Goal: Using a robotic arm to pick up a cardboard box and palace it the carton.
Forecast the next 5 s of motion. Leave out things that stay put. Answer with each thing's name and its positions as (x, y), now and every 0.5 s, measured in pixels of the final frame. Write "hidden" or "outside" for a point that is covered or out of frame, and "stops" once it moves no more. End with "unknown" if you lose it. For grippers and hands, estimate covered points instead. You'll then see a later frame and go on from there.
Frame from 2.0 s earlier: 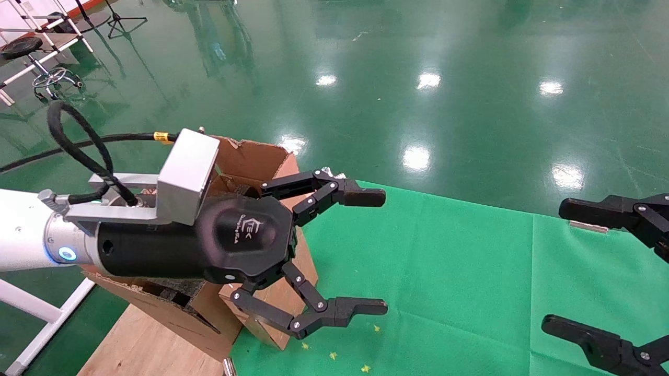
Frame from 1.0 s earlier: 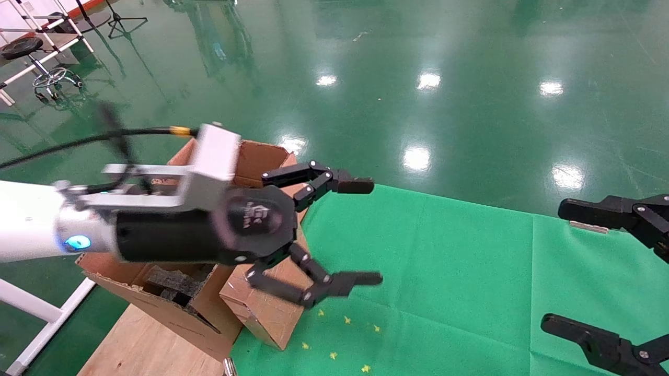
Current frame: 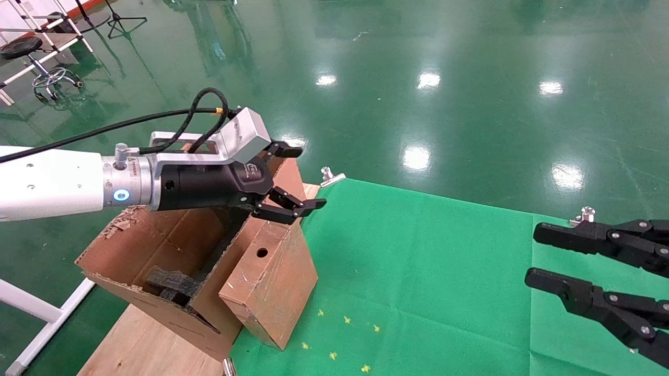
small brown cardboard box: (269, 279) (269, 279) (267, 278) (269, 279) (269, 279) (267, 278) (259, 262) (223, 180) (172, 120) (141, 186) (156, 211)
robot's left gripper: (303, 177) (267, 203) (277, 211) (275, 235) (269, 242) (272, 243) (275, 243) (247, 151) (154, 86) (144, 146) (151, 168)

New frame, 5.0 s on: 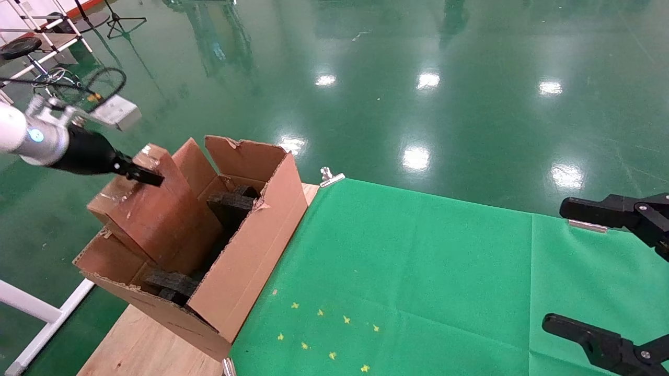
small brown cardboard box: (156, 211) (168, 229) (175, 238) (175, 238) (211, 256) stops
robot's left gripper: (151, 168) (167, 199) (174, 212) (173, 213) (172, 203) (175, 136) (190, 133) (244, 132) (293, 144) (336, 182) (360, 266)

